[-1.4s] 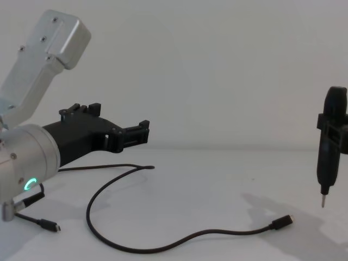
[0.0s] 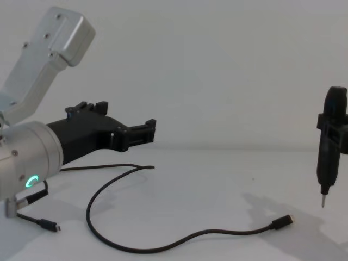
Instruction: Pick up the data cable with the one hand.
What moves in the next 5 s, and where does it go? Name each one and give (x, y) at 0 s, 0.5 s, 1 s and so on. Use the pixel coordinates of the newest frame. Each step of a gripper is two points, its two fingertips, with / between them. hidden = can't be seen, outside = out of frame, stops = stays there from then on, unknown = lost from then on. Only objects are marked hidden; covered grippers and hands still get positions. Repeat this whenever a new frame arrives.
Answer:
black tester pen: (331, 141) (331, 141) (331, 141) (331, 141) (331, 141) (331, 141) (331, 141) (331, 141) (331, 141) (331, 141) (332, 132)
left gripper: (152, 125)/(103, 107) (162, 130)/(120, 109) (173, 136)/(137, 111) (179, 151)/(149, 124) (189, 174)/(162, 146) (204, 199)/(177, 170) (214, 218)/(188, 187) (222, 233)/(196, 199) (225, 239)/(200, 205) (223, 237)/(205, 212) (222, 228)/(211, 213)
right gripper: (320, 122)/(337, 119) (320, 122)/(337, 119) (320, 122)/(337, 119) (320, 122)/(337, 119) (320, 122)/(337, 119) (320, 122)/(337, 119) (320, 122)/(337, 119) (320, 122)/(337, 119) (320, 122)/(337, 119) (320, 122)/(337, 119) (321, 112)/(339, 110)

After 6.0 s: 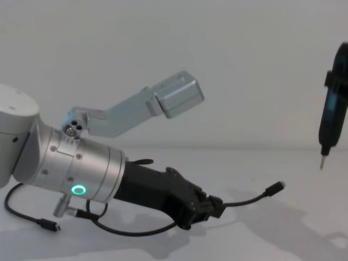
black data cable: (131, 199) (133, 190) (135, 185) stops
black tester pen: (336, 101) (341, 78) (343, 73) (342, 81) (339, 88) (339, 89) (340, 85) stops
left gripper: (223, 209)/(220, 204) (225, 192)/(223, 186) (227, 182)/(224, 176) (227, 180)/(225, 174) stops
right gripper: (327, 79)/(344, 79) (338, 49)/(347, 53) (344, 41)/(347, 47) (343, 51)/(347, 57) (342, 60)/(347, 65) (342, 60)/(347, 65) (343, 56)/(347, 61) stops

